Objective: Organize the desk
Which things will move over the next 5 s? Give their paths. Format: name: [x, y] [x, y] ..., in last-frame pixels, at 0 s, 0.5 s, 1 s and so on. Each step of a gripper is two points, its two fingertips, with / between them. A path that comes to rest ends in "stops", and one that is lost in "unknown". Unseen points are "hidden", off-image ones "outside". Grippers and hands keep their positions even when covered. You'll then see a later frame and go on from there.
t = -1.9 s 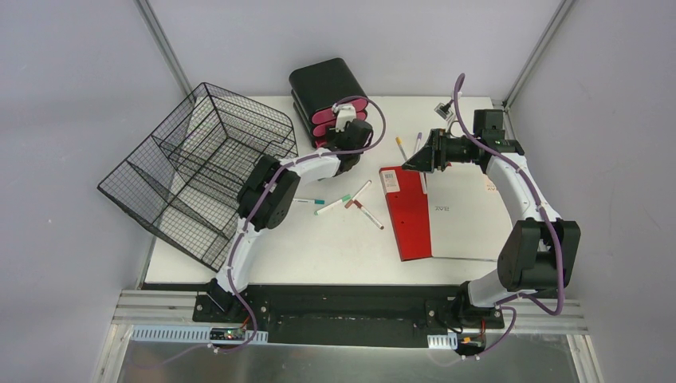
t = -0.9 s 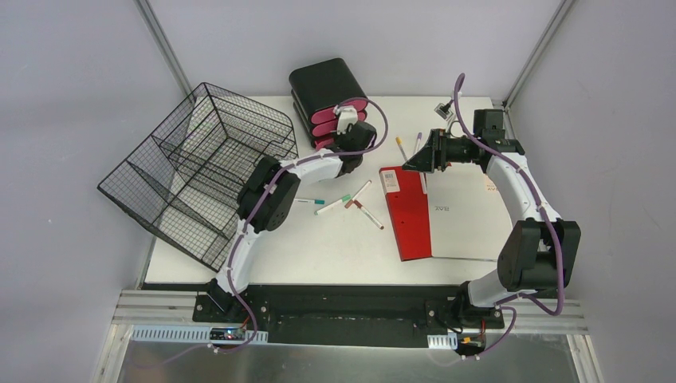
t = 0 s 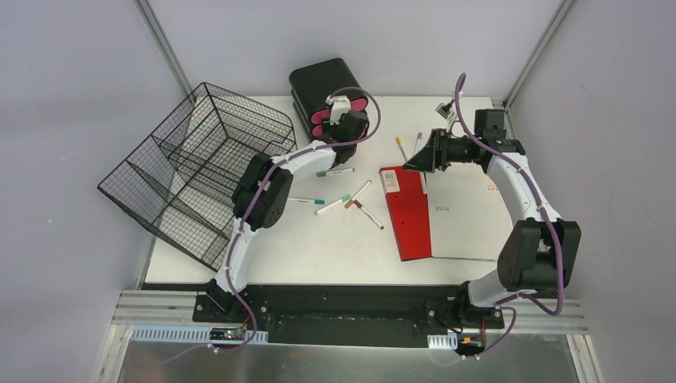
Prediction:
robot's left gripper: [331, 138]/[344, 137] [334, 145]/[346, 145] [341, 148]/[341, 148] [340, 161]/[347, 161] [333, 144]/[344, 143] [335, 140]/[346, 140] [336, 140]/[342, 140] [341, 158]/[342, 158] [334, 143]/[344, 143] [333, 140]/[344, 141] [334, 136]/[344, 137]

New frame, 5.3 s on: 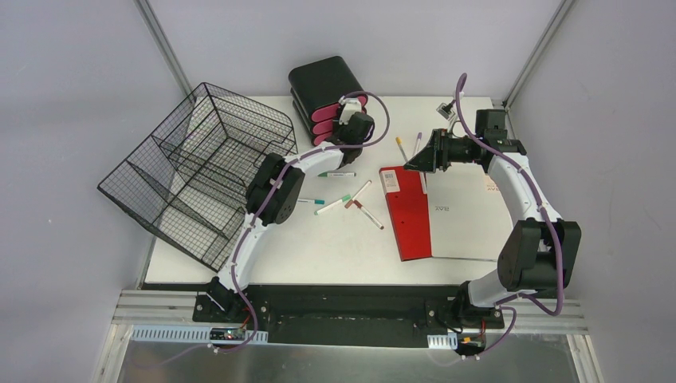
white marker: [424, 179] [424, 179] [424, 179] [424, 179] [424, 179] [423, 179] [422, 177] [420, 176] [413, 177] stops
robot's left gripper: [336, 136]/[343, 136] [340, 144]/[347, 144] [343, 157]/[353, 158] [345, 165]/[365, 172] [344, 186]/[363, 195] [334, 178]/[357, 190] [328, 179]/[351, 191] [328, 179]/[351, 191] [342, 181]/[363, 190] [362, 185]/[378, 189] [362, 186]/[378, 190]
robot's right gripper: [404, 166]/[410, 164] [404, 166]/[410, 164] [405, 166]/[410, 164] [405, 166]/[410, 164] [407, 168]/[415, 164] [418, 174]/[431, 172] [420, 185]/[428, 184] [424, 181]/[425, 181] [415, 175]/[415, 175] [412, 176]/[417, 176] [406, 185]/[415, 181]

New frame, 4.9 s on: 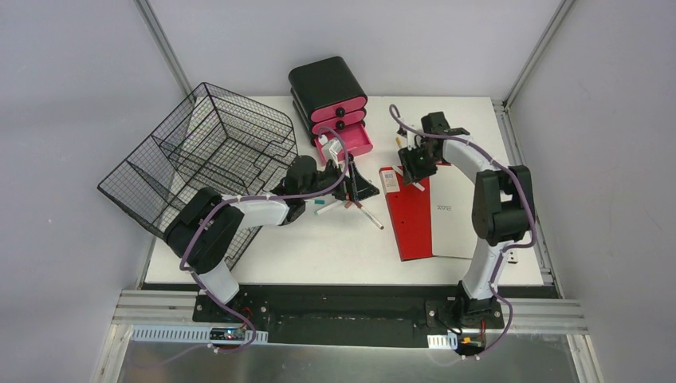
white marker: [410, 180] [407, 177] [408, 176] [408, 176] [407, 176] [406, 178] [400, 179] [387, 177] [383, 179] [376, 180] [364, 177]
robot's left gripper: [363, 186]/[379, 189] [360, 186]/[376, 190] [353, 183]/[371, 190] [336, 177]/[357, 187] [334, 181]/[355, 191] [338, 182]/[358, 191] [351, 187]/[369, 188] [363, 179]/[380, 174] [380, 173]/[386, 171] [383, 172]/[385, 171] [356, 156]/[359, 157]
robot's right gripper: [406, 183]/[414, 180] [408, 185]/[416, 181] [408, 178]/[423, 162] [414, 188]/[417, 166] [416, 181]/[416, 175] [414, 180]/[414, 179] [407, 184]/[407, 183] [391, 182]/[391, 182] [386, 183]/[386, 183] [385, 184]/[386, 182] [393, 180]/[397, 176]

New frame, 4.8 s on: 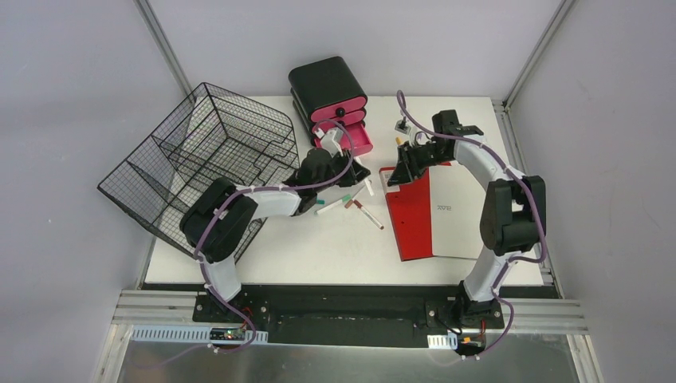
robot's left gripper: [366, 170]/[369, 170] [344, 138]/[347, 139] [338, 131]/[340, 133] [334, 124]/[349, 141] [337, 109]/[364, 129] [325, 126]/[351, 145] [317, 140]/[343, 160] stops
robot's right gripper: [389, 183]/[392, 180] [396, 176]/[400, 172] [400, 174]/[404, 169] [405, 170]/[409, 164] [423, 156]/[439, 140] [412, 157]/[435, 146] [414, 132]/[435, 132] [410, 147]/[424, 148] [417, 150]/[422, 150] [424, 149]/[424, 149] [425, 148]/[425, 148]

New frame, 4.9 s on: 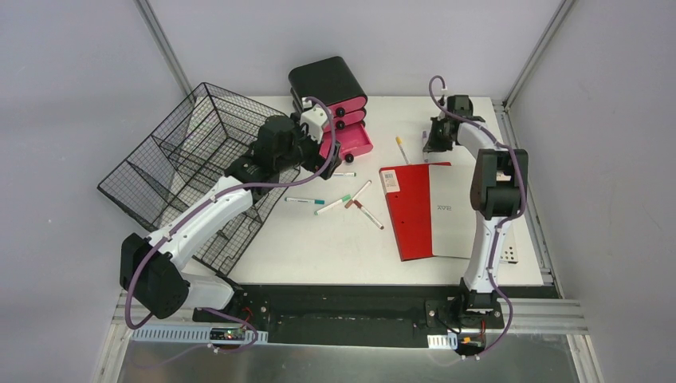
purple-capped marker: [425, 146] [409, 133] [375, 131] [350, 133] [340, 137] [332, 143] [330, 146] [330, 148] [328, 147] [320, 145] [337, 140]
robot's left gripper: [316, 141]/[341, 160] [324, 148]/[348, 164] [326, 146]/[347, 153] [328, 147]/[348, 146] [323, 144]/[341, 140] [320, 140]/[334, 134] [324, 138]/[333, 134] [332, 138]/[332, 138] [332, 138]/[333, 138] [323, 139]/[325, 139] [346, 142]/[348, 143]
robot's right gripper: [426, 149]/[426, 149] [411, 136]/[411, 136] [374, 135]/[374, 135] [350, 138]/[350, 138] [342, 142]/[342, 142] [335, 148]/[335, 148] [332, 152]/[332, 152] [332, 153]/[332, 153] [335, 161]/[340, 159] [362, 168]/[370, 158] [390, 168]/[401, 157]

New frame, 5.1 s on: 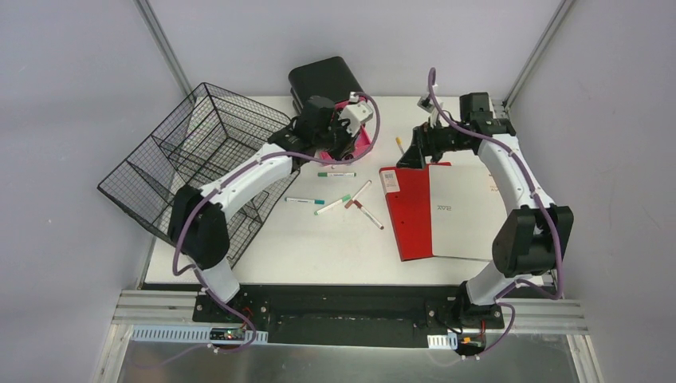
robot's left gripper: [352, 145]/[353, 147] [347, 135]/[348, 137] [344, 126]/[349, 136] [340, 124]/[353, 143] [320, 127]/[342, 142] [314, 145]/[336, 161] [319, 147]/[340, 163] stops
robot's right gripper: [398, 165]/[409, 155] [405, 158]/[417, 150] [406, 159]/[419, 151] [407, 159]/[420, 153] [407, 162]/[421, 156] [412, 166]/[430, 160] [401, 157]/[421, 150] [400, 155]/[413, 151] [406, 157]/[409, 155] [407, 155]/[407, 155] [406, 147]/[406, 147]

